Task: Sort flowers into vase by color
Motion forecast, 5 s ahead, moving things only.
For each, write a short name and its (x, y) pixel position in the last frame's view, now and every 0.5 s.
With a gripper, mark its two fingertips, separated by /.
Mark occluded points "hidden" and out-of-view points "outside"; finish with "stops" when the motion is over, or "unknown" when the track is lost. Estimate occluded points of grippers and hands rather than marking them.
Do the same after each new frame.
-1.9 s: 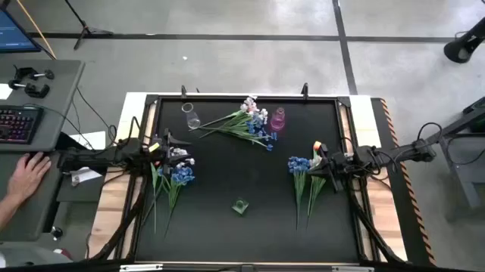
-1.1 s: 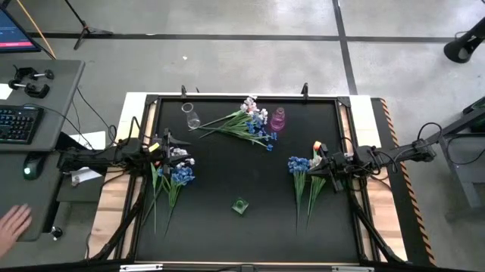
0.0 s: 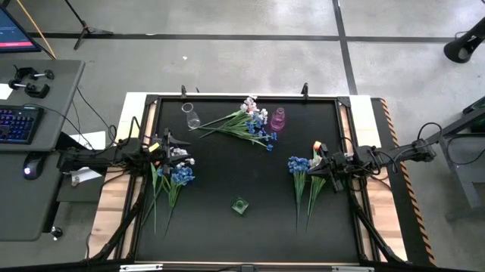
blue flower bunch: (175, 187) (175, 187) (175, 187) (175, 187) (175, 187) (175, 187) (175, 187) (178, 188) (190, 177) (201, 113) (184, 67)
left gripper: (192, 144)/(191, 156) (197, 151)/(195, 163) (203, 158)/(199, 170) (202, 170)/(195, 181) (179, 197)/(169, 205) (176, 203)/(165, 209) (178, 201)/(168, 205) (176, 202)/(172, 203) (185, 189)/(182, 191) (201, 125)/(199, 128) (195, 80)/(194, 83)

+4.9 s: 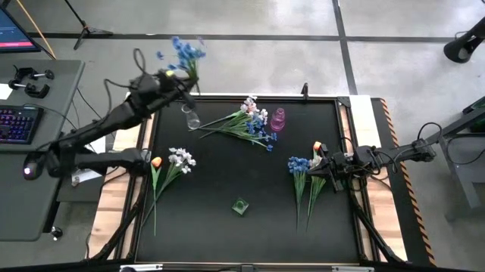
blue flower bunch: (186, 65) (175, 75) (174, 81) (184, 92) (186, 93) stops
blue flower bunch: (247, 134) (247, 134) (247, 134) (247, 134) (247, 134) (247, 134) (247, 134) (247, 134) (247, 134) (247, 127) (226, 112)
left gripper: (197, 79)/(196, 82) (187, 87)/(187, 90) (184, 94)/(185, 97) (188, 102)/(189, 108) (184, 119)/(189, 127) (214, 149)/(215, 159) (218, 137)/(218, 149) (222, 125)/(221, 139) (221, 127)/(221, 133) (222, 127)/(222, 130) (210, 118)/(211, 121)

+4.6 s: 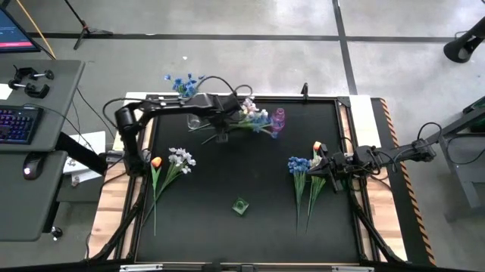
blue flower bunch: (247, 125) (221, 108) (195, 91) (168, 74) (164, 75) (169, 72) (174, 72) (179, 84) (183, 100) stops
left gripper: (222, 126)/(222, 129) (207, 116)/(208, 119) (193, 107)/(193, 110) (178, 97)/(179, 100) (174, 95)/(176, 98) (177, 91)/(179, 94) (180, 92)/(181, 95) (182, 99)/(184, 102) (184, 111)/(186, 115) (184, 117)/(189, 122) (186, 131)/(190, 137)

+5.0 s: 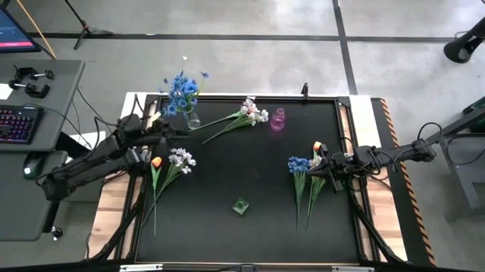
blue flower bunch: (299, 181) (299, 181) (299, 181) (299, 181) (299, 181) (299, 181) (299, 181) (299, 181) (297, 180) (292, 176) (279, 146)
left gripper: (186, 131)/(190, 137) (201, 138)/(202, 145) (216, 145)/(215, 153) (224, 146)/(220, 155) (221, 138)/(217, 148) (220, 133)/(216, 143) (218, 133)/(214, 143) (217, 133)/(214, 143) (215, 132)/(212, 141) (216, 132)/(213, 142) (229, 142)/(227, 151)
right gripper: (309, 168)/(306, 173) (309, 168)/(306, 173) (309, 168)/(306, 173) (321, 151)/(317, 157) (319, 139)/(315, 145) (281, 168)/(286, 178) (293, 196)/(302, 202) (293, 195)/(304, 199) (293, 193)/(302, 196) (292, 192)/(296, 194) (279, 165)/(279, 168)

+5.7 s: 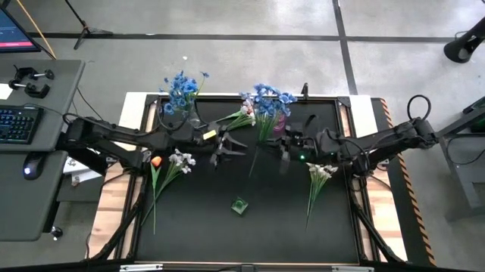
blue flower bunch: (266, 116) (259, 113) (255, 114) (252, 116) (239, 104) (184, 79) (192, 98) (193, 102) (170, 87) (159, 77) (157, 72)
left gripper: (248, 147)/(246, 155) (248, 146)/(246, 153) (247, 147)/(246, 152) (246, 147)/(246, 151) (232, 135)/(232, 138) (196, 110)/(196, 113) (197, 123)/(197, 126) (195, 123)/(195, 126) (180, 107)/(181, 110) (174, 97)/(175, 100) (172, 92)/(173, 95)
right gripper: (258, 141)/(258, 144) (252, 137)/(252, 140) (249, 138)/(249, 142) (245, 140)/(245, 144) (259, 132)/(258, 141) (269, 127)/(268, 138) (258, 137)/(258, 143) (246, 141)/(248, 146) stops

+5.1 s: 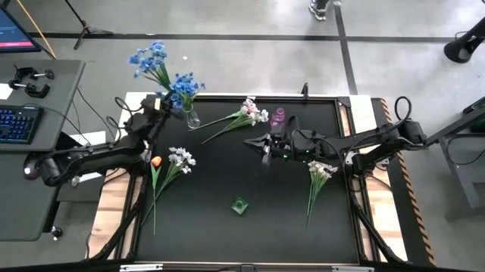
blue flower bunch: (157, 71) (152, 70) (161, 72) (167, 77) (169, 87) (171, 98) (165, 102) stops
left gripper: (171, 91)/(173, 94) (170, 89)/(171, 92) (176, 92)/(177, 95) (180, 96)/(181, 99) (181, 102)/(182, 105) (180, 109)/(182, 112) (176, 109)/(177, 112) stops
right gripper: (243, 141)/(244, 144) (243, 140)/(244, 144) (243, 140)/(244, 144) (243, 140)/(244, 144) (243, 138)/(243, 143) (243, 135)/(242, 141) (243, 135)/(242, 141) (243, 135)/(242, 141) (207, 129)/(206, 136) (191, 123)/(191, 132) (189, 117)/(191, 129)

